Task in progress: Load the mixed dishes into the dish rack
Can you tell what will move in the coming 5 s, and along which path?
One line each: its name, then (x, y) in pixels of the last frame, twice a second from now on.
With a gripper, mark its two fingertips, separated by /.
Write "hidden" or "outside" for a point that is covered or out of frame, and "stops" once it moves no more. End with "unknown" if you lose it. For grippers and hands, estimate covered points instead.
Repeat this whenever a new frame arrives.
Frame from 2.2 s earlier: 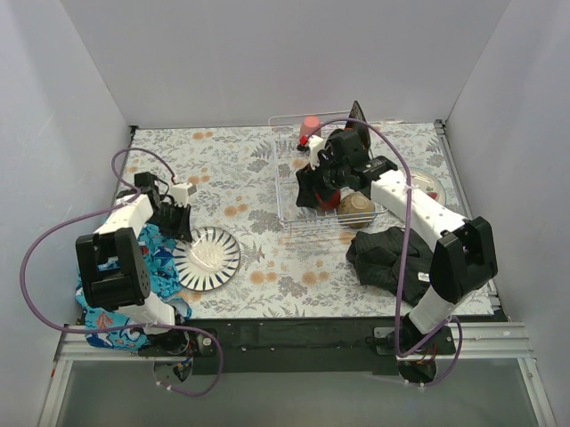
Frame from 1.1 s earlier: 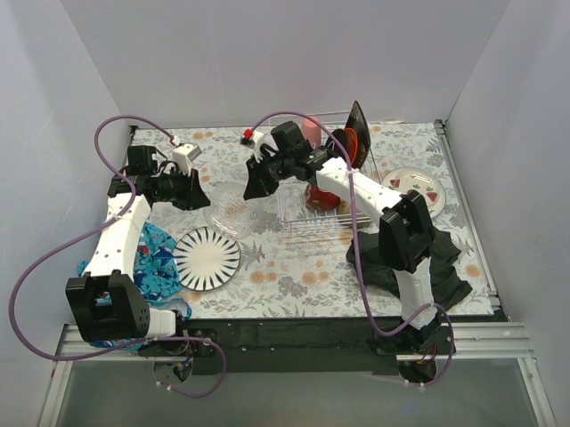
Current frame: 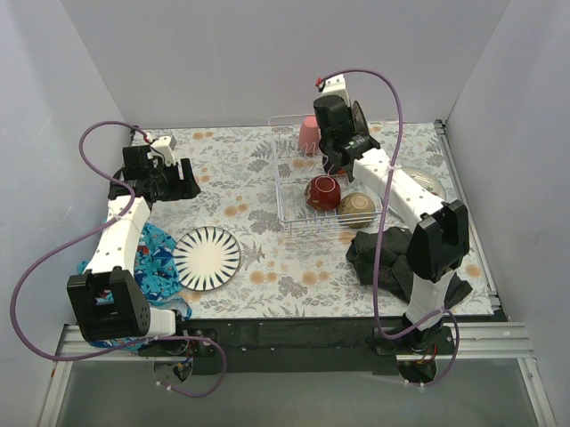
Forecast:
clear glass plate: (413, 191) (413, 191) (413, 191) (413, 191) (413, 191) (413, 191) (413, 191) (412, 191) (405, 176) (385, 122) (341, 139)
robot's left gripper: (179, 191)/(199, 189) (180, 195)/(200, 193) (181, 197)/(201, 195) (181, 197)/(201, 195) (184, 199)/(205, 196) (189, 199)/(210, 194) (193, 205)/(213, 200) (194, 208)/(214, 203) (193, 204)/(214, 199) stops
robot's right gripper: (345, 122)/(345, 122) (349, 132)/(349, 132) (348, 139)/(348, 139) (338, 147)/(349, 144) (359, 138)/(386, 134) (421, 199)/(439, 205) (429, 202)/(440, 208) (431, 201)/(436, 204) (439, 174)/(439, 174) (413, 119)/(413, 119) (358, 128)/(358, 128)

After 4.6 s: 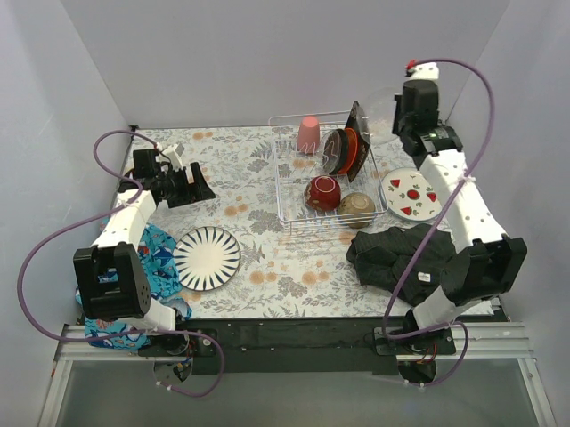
clear glass plate: (382, 116) (335, 142) hidden (327, 133) hidden hidden hidden (322, 155) stops
blue-striped white plate: (207, 258) (207, 258) (207, 258) (207, 258) (207, 258) (207, 258) (207, 258) (208, 259) (213, 251) (218, 242) (223, 244)
robot's left gripper: (194, 200)/(214, 195) (193, 201)/(213, 197) (194, 209)/(214, 204) (195, 211)/(216, 205) (198, 217)/(218, 211) (198, 216)/(219, 210) (189, 213)/(211, 214) (191, 238)/(198, 241) (195, 234)/(197, 235) (193, 211)/(194, 212) (201, 217)/(202, 218)
robot's right gripper: (406, 119)/(406, 119) (358, 129)/(358, 129) (349, 134)/(349, 134) (346, 134)/(346, 134) (334, 140)/(334, 140) (324, 143)/(340, 137) (324, 150)/(354, 142) (334, 171)/(362, 161) (288, 184)/(301, 164) (243, 221)/(245, 199) (226, 216)/(227, 203)

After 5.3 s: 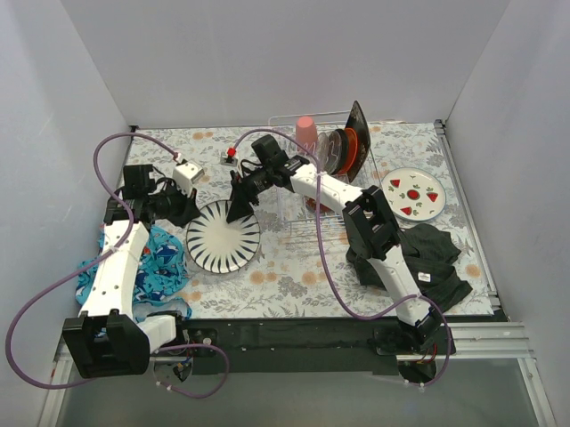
blue-striped white plate: (223, 236) (231, 216) (288, 104) (293, 115) (297, 130) (301, 143) (303, 148) stops
robot's left gripper: (199, 212)/(200, 213) (144, 168)/(179, 167) (131, 158)/(164, 145) (138, 167)/(170, 154) (144, 171)/(175, 159) (145, 174)/(176, 162) (152, 175)/(181, 163) (159, 173)/(187, 161) (167, 176)/(195, 168) (178, 194)/(206, 188) (187, 202)/(212, 197)
robot's right gripper: (226, 220)/(226, 213) (236, 199)/(237, 198) (304, 97)/(306, 96) (318, 121)/(321, 121) (312, 129)/(315, 128) (306, 135)/(308, 135) (305, 130)/(315, 127) (390, 123)/(406, 123) (411, 170)/(431, 172) (421, 184)/(439, 185) (432, 178)/(449, 174)

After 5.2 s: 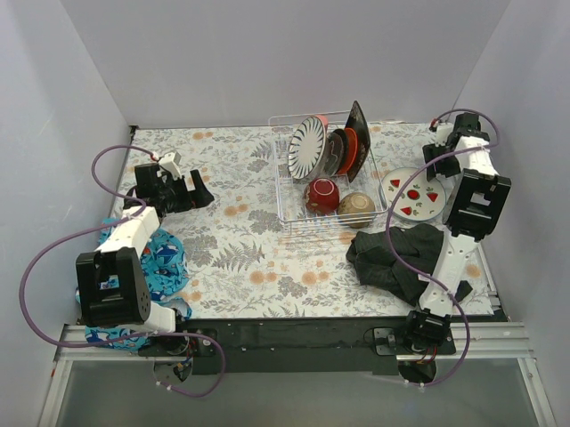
watermelon-pattern plate: (413, 194) (405, 196) (404, 201) (403, 206) (410, 193) (404, 128) (346, 121) (315, 120) (296, 119) stops
robot's left gripper: (188, 202)/(213, 197) (190, 202)/(215, 197) (193, 198)/(217, 193) (198, 193)/(221, 188) (202, 190)/(225, 185) (203, 189)/(225, 184) (201, 187)/(224, 184) (201, 192)/(224, 189) (201, 197)/(224, 194) (202, 202)/(225, 198) (202, 206)/(226, 202)
robot's right gripper: (429, 179)/(446, 176) (429, 190)/(431, 189) (434, 177)/(434, 177) (433, 192)/(433, 192) (448, 178)/(448, 178) (444, 110)/(444, 110) (363, 99)/(363, 99) (339, 99)/(339, 99) (315, 97)/(315, 97) (320, 98)/(320, 98) (310, 103)/(310, 103)

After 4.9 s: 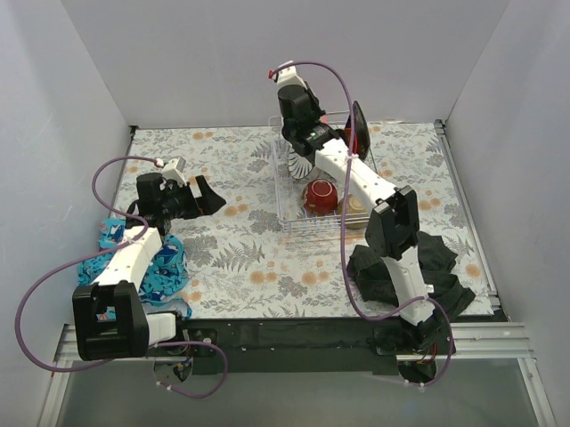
watermelon-pattern plate: hidden (291, 129) (287, 141) (287, 153) (291, 152) (291, 152) (292, 150) (293, 146) (294, 137) (290, 123) hidden
robot's right gripper: (316, 99)/(316, 99) (307, 112)/(307, 112) (302, 121)/(302, 121) (283, 133)/(295, 127) (302, 143)/(320, 140) (302, 152)/(314, 152) (304, 150)/(316, 151) (313, 144)/(313, 144) (311, 129)/(311, 129) (311, 111)/(311, 111) (320, 100)/(320, 100)

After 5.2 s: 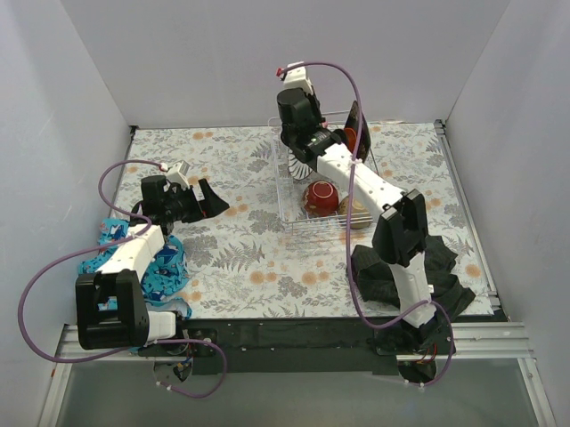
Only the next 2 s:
robot's left gripper: (207, 210)/(229, 205) (207, 210)/(229, 205) (207, 209)/(228, 204) (205, 204)/(227, 199) (195, 173)/(219, 167)
robot's right gripper: (317, 102)/(317, 102) (309, 118)/(309, 118) (302, 135)/(304, 135) (302, 130)/(332, 123) (374, 151)/(405, 147)

